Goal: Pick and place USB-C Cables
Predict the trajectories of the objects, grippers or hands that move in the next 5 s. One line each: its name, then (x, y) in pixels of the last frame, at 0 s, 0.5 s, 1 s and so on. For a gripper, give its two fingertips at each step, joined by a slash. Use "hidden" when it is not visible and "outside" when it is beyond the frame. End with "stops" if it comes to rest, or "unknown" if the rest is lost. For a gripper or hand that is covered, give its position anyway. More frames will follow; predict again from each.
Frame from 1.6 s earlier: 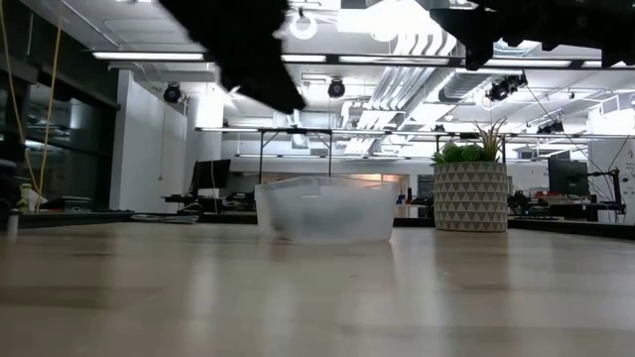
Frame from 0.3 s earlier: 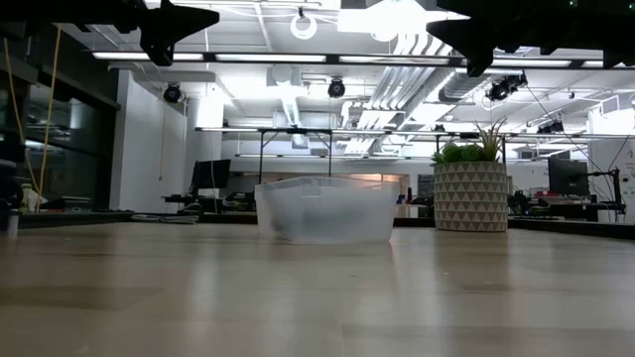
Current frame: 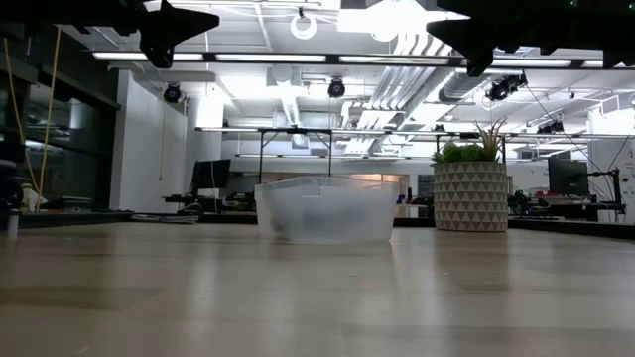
teal bundled cable: hidden hidden hidden hidden hidden hidden (6, 227) (71, 141) (212, 27) (277, 18) (273, 12)
robot's left gripper: (218, 18)/outside (209, 77)/(205, 46) (31, 152)/(37, 145) outside outside outside outside (58, 141)/(57, 141) outside outside outside

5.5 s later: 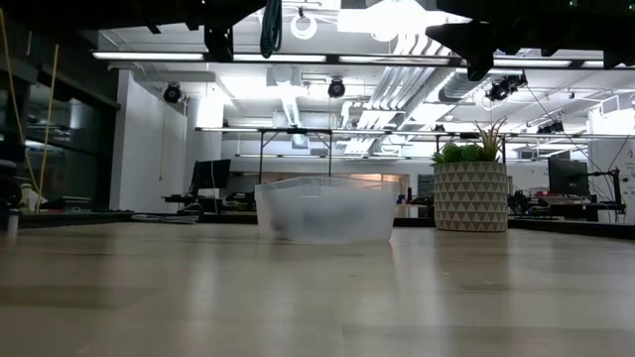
teal bundled cable: (273, 11) (312, 59) (365, 125) (344, 162) (325, 179) (324, 177) (312, 184) (305, 191) (306, 196) (310, 214) (311, 218)
robot's left gripper: outside (291, 10)/(291, 9) (371, 114)/(371, 114) (346, 159)/(346, 159) (329, 180)/(329, 180) (335, 164)/(335, 164) (319, 176)/(319, 176) (312, 182)/(313, 181) (310, 188)/(315, 185) (316, 202)/(322, 200) (316, 204)/(323, 202)

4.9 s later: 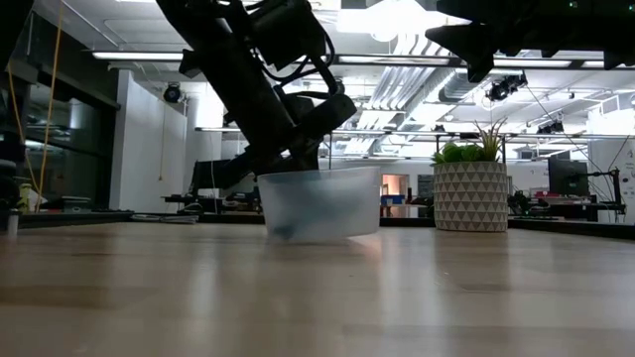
robot's left gripper: (316, 204)/(322, 202) (322, 197)/(330, 194) (310, 191)/(328, 186) (297, 102)/(312, 94) (265, 22)/(273, 11) (230, 118)/(239, 121) (183, 163)/(194, 171) (193, 197)/(208, 200) (184, 206)/(199, 209) (200, 217)/(213, 216) (195, 227)/(205, 228)
robot's right gripper: (437, 8)/(426, 32) (437, 8)/(426, 32) (437, 8)/(426, 32) (437, 13)/(426, 36) (437, 14)/(426, 37) (431, 22)/(423, 44) (428, 30)/(421, 50) stops

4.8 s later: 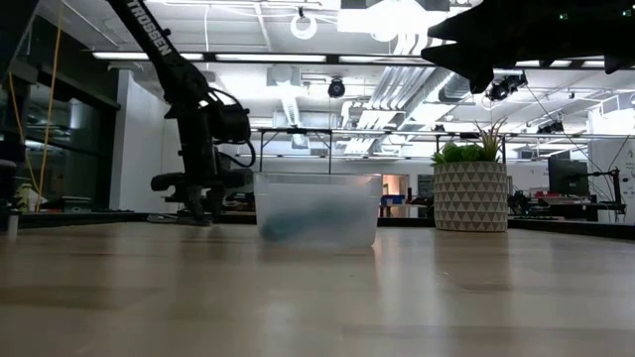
black and white braided cable: (179, 219) (175, 222) (134, 228) (104, 229) (104, 229) (105, 229) (106, 228) (108, 227) (104, 226) (156, 132) (222, 15)
robot's left gripper: (200, 223)/(212, 223) (183, 227)/(191, 231) (109, 229)/(107, 238) (109, 150)/(106, 154) (110, 174)/(119, 183) (129, 196)/(143, 201) (125, 226)/(140, 230) (123, 234)/(134, 237) (127, 234)/(127, 234) (171, 166)/(171, 166) (245, 7)/(245, 7)

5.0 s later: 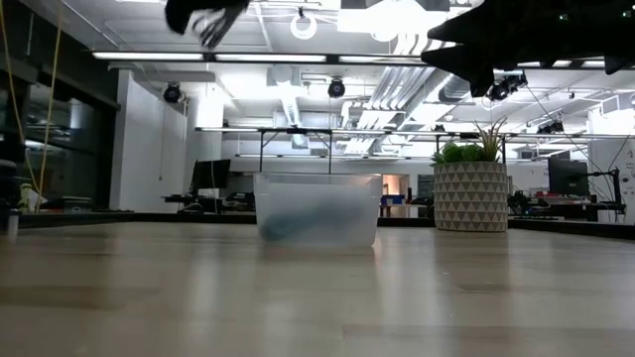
translucent plastic container: (317, 210) (317, 210) (317, 210) (317, 210) (317, 210) (317, 210) (317, 210) (317, 210) (315, 210) (310, 209) (305, 208)
teal bundled cable: (308, 222) (308, 222) (308, 222) (308, 222) (308, 222) (308, 222) (308, 222) (308, 222) (305, 222) (299, 223) (293, 223)
black and white braided cable: (222, 15) (230, 20) (215, 37) (216, 37) (226, 34) (250, 48) (272, 92) (293, 137) (304, 170) (298, 186) (292, 202)
robot's left gripper: (245, 7)/(245, 7) (247, 2)/(247, 2) (229, 24)/(229, 24) (229, 24)/(229, 24) (230, 20)/(230, 20) (291, 27)/(291, 27) (305, 94)/(305, 94) (316, 119)/(316, 119) (321, 183)/(321, 183) (314, 193)/(314, 193) (311, 195)/(316, 192)

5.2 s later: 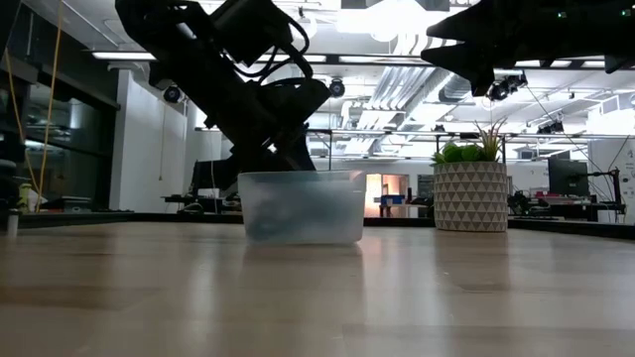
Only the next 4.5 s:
black and white braided cable: (290, 208) (285, 216) (283, 220) stops
robot's left gripper: (311, 194)/(320, 190) (312, 164)/(326, 153) (290, 38)/(294, 21) (244, 45)/(239, 31) (209, 9)/outside (210, 35)/(206, 22) (171, 26)/(171, 25) (159, 56)/(159, 56) (164, 72)/(164, 72) (165, 74)/(164, 74)
robot's right gripper: (427, 33)/(421, 55) (427, 33)/(421, 55) (427, 36)/(421, 57) (427, 37)/(421, 58) (427, 38)/(421, 59) (427, 38)/(421, 59) (427, 39)/(421, 60) (427, 39)/(421, 60) (431, 59)/(427, 76) (476, 69)/(476, 70)

